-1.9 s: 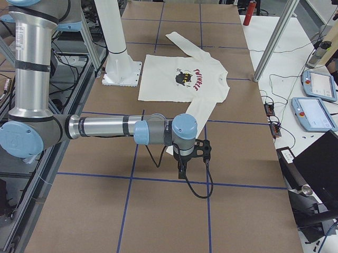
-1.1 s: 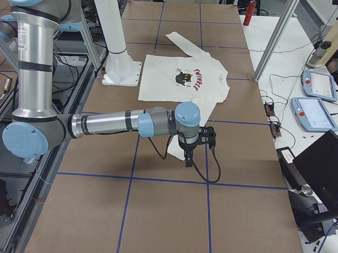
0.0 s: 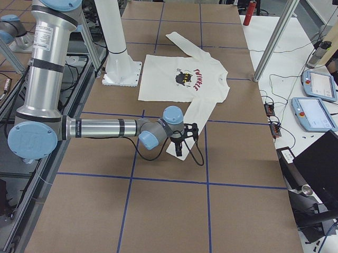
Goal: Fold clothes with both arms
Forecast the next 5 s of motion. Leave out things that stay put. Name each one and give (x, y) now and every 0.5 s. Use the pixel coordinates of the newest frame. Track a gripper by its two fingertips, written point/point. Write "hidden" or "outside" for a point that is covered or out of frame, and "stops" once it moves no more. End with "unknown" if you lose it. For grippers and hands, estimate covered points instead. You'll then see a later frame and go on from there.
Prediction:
robot's right gripper: (179, 139)/(180, 154) (180, 143)/(180, 157) (178, 144)/(178, 159) (176, 148)/(176, 161) (175, 149)/(175, 161) (175, 151)/(175, 158) (176, 150)/(176, 150) (183, 130)/(183, 131) (204, 94)/(204, 95) (216, 57)/(216, 57) (205, 51)/(205, 51)

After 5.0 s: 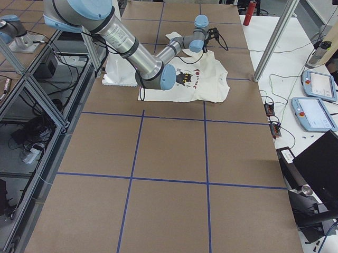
robot's left gripper: outside outside outside outside (195, 1)/(195, 5) (185, 13)/(187, 16) (175, 25)/(178, 28) (171, 29)/(174, 33) (170, 31)/(173, 36) stops
robot's right gripper: (204, 51)/(204, 51) (203, 50)/(203, 50) (199, 46)/(200, 48) (197, 43)/(199, 52) (200, 46)/(201, 55) (201, 64)/(202, 73) (200, 80)/(203, 89) (196, 84)/(199, 95) stops

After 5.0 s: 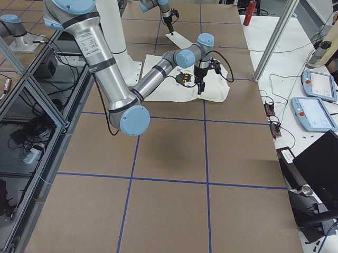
robot's left gripper: (171, 33)/(172, 36) (172, 34)/(172, 35) (172, 34)/(172, 34) (177, 34)/(177, 34) (190, 35)/(190, 35) (199, 38)/(199, 38) (203, 41)/(203, 41) (212, 56)/(212, 56) (209, 77)/(209, 77) (206, 83)/(209, 84) (203, 75)/(207, 78)
robot's right gripper: (196, 84)/(199, 94) (196, 84)/(199, 94) (195, 84)/(198, 94) (189, 92)/(192, 103) (183, 99)/(185, 110) (181, 105)/(183, 116) (182, 105)/(183, 117) (182, 105)/(183, 117) (183, 106)/(184, 117) (184, 104)/(185, 116) (186, 96)/(186, 108)

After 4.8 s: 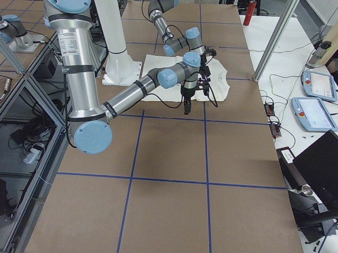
robot's left gripper: (204, 79)/(209, 82) (200, 66)/(203, 70) (192, 44)/(192, 48) (189, 34)/(188, 38) (188, 33)/(187, 37) (188, 32)/(187, 36) (188, 32)/(187, 36) (187, 33)/(186, 37) (174, 40)/(176, 44) (156, 49)/(159, 54) (148, 53)/(150, 58)
robot's right gripper: (185, 102)/(186, 114) (184, 91)/(184, 102) (172, 91)/(169, 101) (158, 90)/(155, 100) (148, 94)/(145, 103) (144, 94)/(141, 103) (143, 98)/(143, 100) (144, 95)/(143, 95) (146, 89)/(146, 89) (148, 85)/(148, 85) (149, 84)/(149, 84)

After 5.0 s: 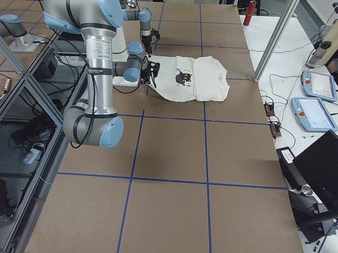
white long-sleeve shirt: (187, 78) (187, 78) (187, 78) (187, 78) (187, 77) (184, 76) (176, 74) (173, 73) (176, 74) (180, 74) (183, 74)
robot's left gripper: (147, 53)/(150, 58) (146, 54)/(149, 58) (146, 54)/(149, 59) (147, 56)/(148, 58) (148, 56)/(148, 56) (146, 48)/(146, 48) (138, 39)/(138, 39) (135, 36)/(136, 36) (153, 36)/(153, 36) (164, 38)/(164, 38) (175, 37)/(175, 38)
robot's right gripper: (149, 84)/(149, 84) (150, 83)/(150, 83) (150, 83)/(150, 83) (150, 83)/(150, 83) (150, 83)/(150, 83) (147, 79)/(147, 79) (135, 76)/(135, 76) (134, 75)/(134, 75) (154, 78)/(154, 78) (170, 81)/(170, 81) (180, 81)/(179, 81)

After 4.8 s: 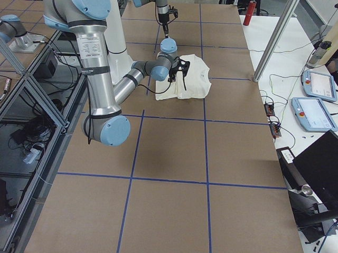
robot's left gripper: (169, 39)/(169, 39) (180, 37)/(180, 37) (191, 40)/(191, 41) (197, 46)/(197, 46) (199, 49)/(199, 49) (199, 49)/(199, 49) (198, 47)/(200, 50) (197, 40)/(200, 45) (195, 36)/(197, 41) stops
robot's right gripper: (176, 80)/(175, 81) (186, 80)/(186, 80) (196, 82)/(196, 83) (201, 85)/(201, 86) (203, 88)/(203, 88) (204, 89)/(204, 89) (205, 86)/(203, 92) (193, 83)/(189, 94) (173, 88)/(170, 99) (169, 91)/(166, 102) (170, 93)/(167, 103)

